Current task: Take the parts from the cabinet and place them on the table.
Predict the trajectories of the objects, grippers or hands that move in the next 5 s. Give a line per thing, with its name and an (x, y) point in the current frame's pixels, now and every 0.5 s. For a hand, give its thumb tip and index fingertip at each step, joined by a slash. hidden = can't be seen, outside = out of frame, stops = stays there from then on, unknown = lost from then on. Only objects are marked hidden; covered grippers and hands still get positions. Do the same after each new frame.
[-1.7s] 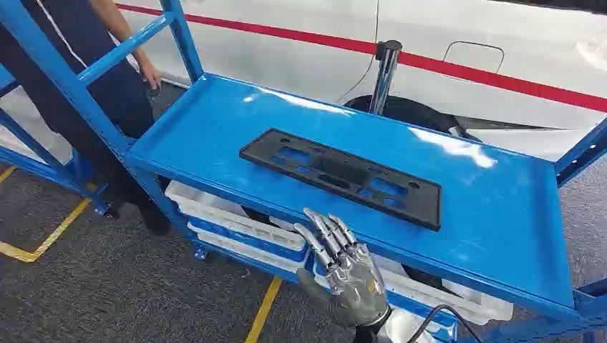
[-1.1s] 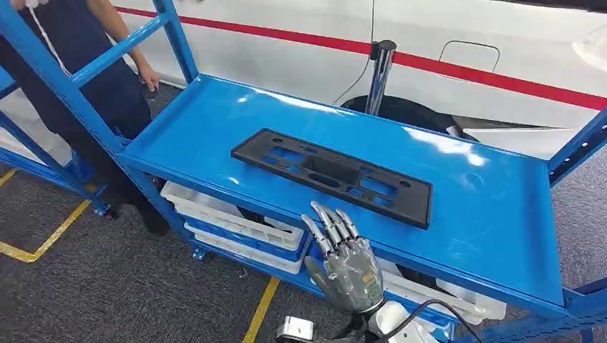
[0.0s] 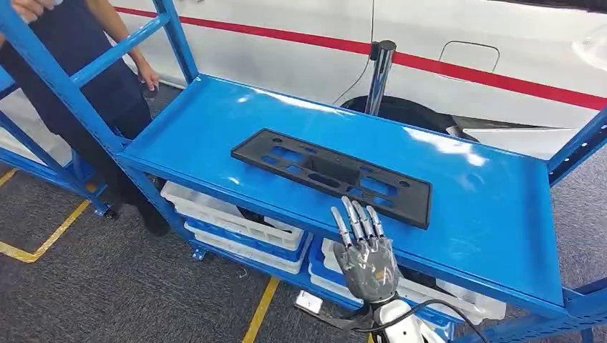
black plastic license plate bracket: (332, 177) (332, 177) (332, 177) (332, 177) (332, 177) (332, 177) (332, 177) (332, 177) (332, 177) (287, 190) (428, 185)
right robot hand: (336, 246)/(333, 208) (350, 236)/(347, 200) (354, 232)/(342, 195) (354, 226)/(337, 187) (359, 216)/(344, 180) (361, 214)/(347, 183) (364, 210)/(352, 177) (368, 208)/(360, 182) (371, 208)/(367, 190) (358, 220)/(355, 203) (419, 215)/(424, 212)

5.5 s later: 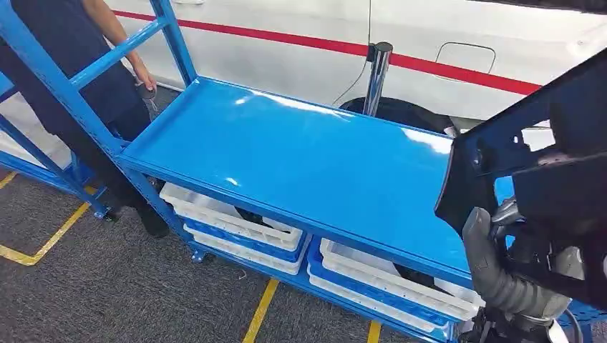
black plastic license plate bracket: (569, 180) (573, 184) (576, 187) (581, 192) (589, 203) (593, 215) (587, 217) (589, 223) (593, 230) (593, 234) (583, 234)
right robot hand: (479, 210)/(493, 221) (476, 212)/(490, 223) (472, 214)/(487, 226) (469, 216)/(483, 228) (469, 219)/(483, 231) (470, 226)/(484, 238) (463, 233)/(477, 245) (465, 237)/(479, 249) (469, 240)/(483, 252) (468, 240)/(482, 253) (460, 241)/(474, 253)
standing person's hand: (139, 81)/(150, 91) (139, 81)/(149, 91) (139, 81)/(149, 91) (145, 75)/(154, 85) (163, 63)/(170, 72) (189, 54)/(194, 63) (221, 47)/(225, 56) (248, 42)/(252, 51) (273, 38)/(277, 47) (309, 39)/(312, 48) (358, 52)/(360, 61)

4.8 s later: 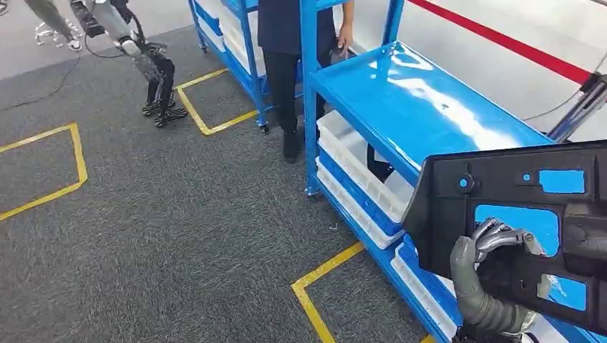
black plastic license plate bracket: (588, 233) (576, 236) (550, 208) (530, 186) (520, 171) (513, 168) (507, 168) (498, 163) (503, 165) (490, 163) (505, 152)
right robot hand: (464, 239)/(477, 251) (455, 243)/(469, 256) (436, 244)/(451, 255) (423, 241)/(438, 251) (417, 233)/(433, 245) (414, 235)/(429, 247) (410, 241)/(426, 251) (405, 242)/(420, 252) (409, 240)/(424, 250) (401, 239)/(417, 249) (415, 237)/(432, 250)
standing person's hand: (340, 44)/(342, 52) (385, 64)/(387, 74) (456, 88)/(456, 96) (499, 102)/(497, 109) outside outside outside outside outside outside outside

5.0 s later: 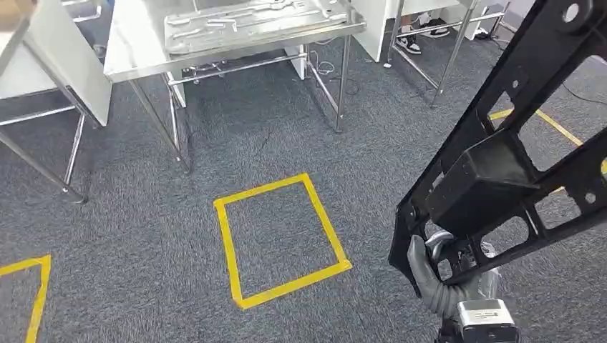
black plastic license plate bracket: (505, 152) (504, 153) (503, 154) (502, 155) (487, 152) (489, 154) (475, 150) (477, 151) (479, 152) (482, 149) (474, 147)
right robot hand: (415, 237)/(432, 250) (415, 237)/(432, 250) (415, 238)/(432, 250) (415, 238)/(432, 250) (410, 240)/(426, 251) (405, 238)/(421, 248) (396, 240)/(413, 248) (397, 240)/(414, 248) stops

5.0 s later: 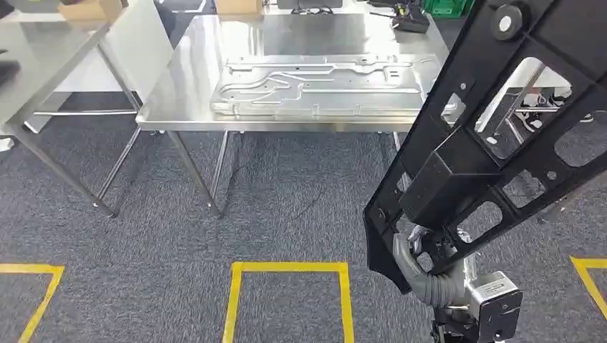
black plastic license plate bracket: (474, 147) (478, 146) (479, 144) (485, 133) (487, 131) (492, 125) (507, 114) (538, 92) (541, 78) (498, 83) (456, 97)
right robot hand: (397, 235)/(414, 244) (398, 236)/(414, 244) (398, 232)/(415, 241) (407, 222)/(424, 230) (411, 218)/(428, 226) (415, 216)/(432, 224) (430, 206)/(446, 214) (477, 179)/(493, 187) (497, 164)/(513, 170) (476, 168)/(494, 166) (455, 174)/(472, 168)

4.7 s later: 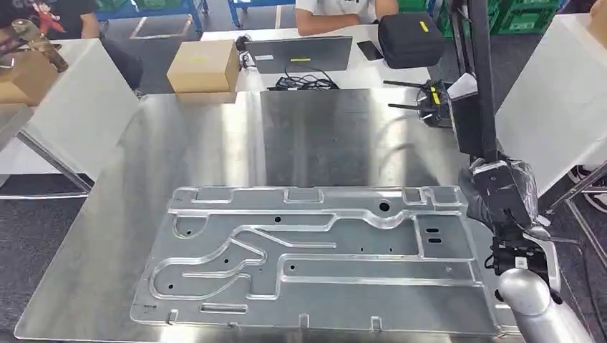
black plastic license plate bracket: (477, 87) (441, 103) (406, 118) (373, 132) (365, 140) (365, 140) (367, 137) (369, 142) (373, 143) (384, 140) (396, 137)
right robot hand: (465, 171)/(484, 166) (448, 176)/(465, 169) (432, 180)/(446, 172) (413, 190)/(428, 180) (410, 194)/(424, 184) (411, 193)/(426, 184) (413, 191)/(428, 182) (415, 194)/(428, 184) (418, 193)/(430, 180) (424, 191)/(437, 177) (431, 189)/(443, 173)

